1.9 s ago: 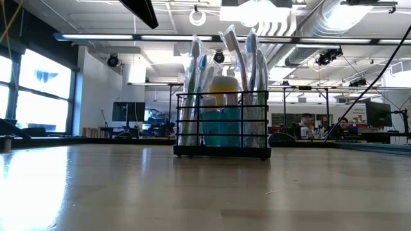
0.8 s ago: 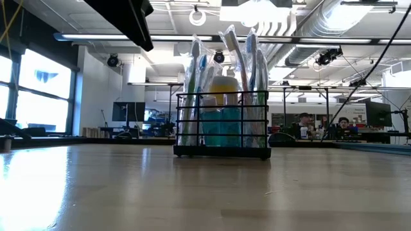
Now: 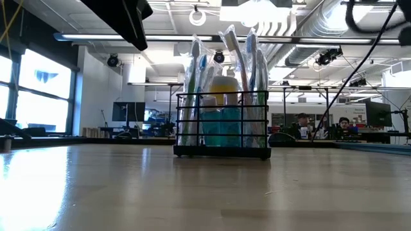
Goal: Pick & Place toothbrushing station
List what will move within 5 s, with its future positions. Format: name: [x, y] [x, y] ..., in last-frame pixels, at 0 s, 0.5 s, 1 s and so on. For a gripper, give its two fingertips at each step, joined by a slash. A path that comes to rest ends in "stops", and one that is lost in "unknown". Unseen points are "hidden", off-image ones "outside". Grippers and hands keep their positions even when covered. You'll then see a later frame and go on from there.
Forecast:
robot's left gripper: [142, 49]/[132, 42] [141, 48]/[130, 41] [141, 48]/[130, 41] [143, 46]/[133, 39] [172, 28]/[165, 21] outside outside outside outside outside outside

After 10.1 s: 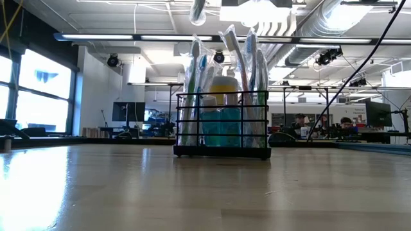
green toothbrush in clear wrapper: [198, 9] [179, 27] [176, 40] [182, 62] [188, 83] [190, 90] stops
robot's left gripper: outside outside [174, 18]/[174, 18] [185, 41]/[185, 41] [188, 72]/[188, 72] [190, 85]/[190, 85] [188, 89]/[190, 84] [186, 86]/[190, 76] [175, 57]/[177, 50] [130, 33]/[130, 32] [118, 32]/[118, 32]
robot's right gripper: outside outside outside outside outside outside outside outside outside outside [344, 11]/[344, 11]

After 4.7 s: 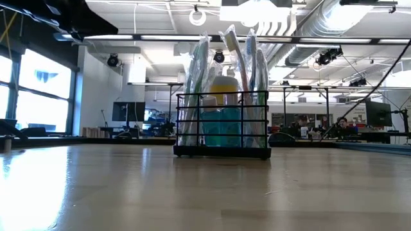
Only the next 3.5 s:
robot's left gripper: [121, 31]/[121, 30] [115, 43]/[115, 43] [105, 68]/[105, 68] [100, 67]/[100, 67] [76, 60]/[76, 60] [81, 51]/[81, 51] [85, 51]/[85, 51] [90, 52]/[90, 52]
robot's right gripper: outside outside [345, 20]/[345, 20] [332, 54]/[332, 54] [332, 59]/[332, 59] stops

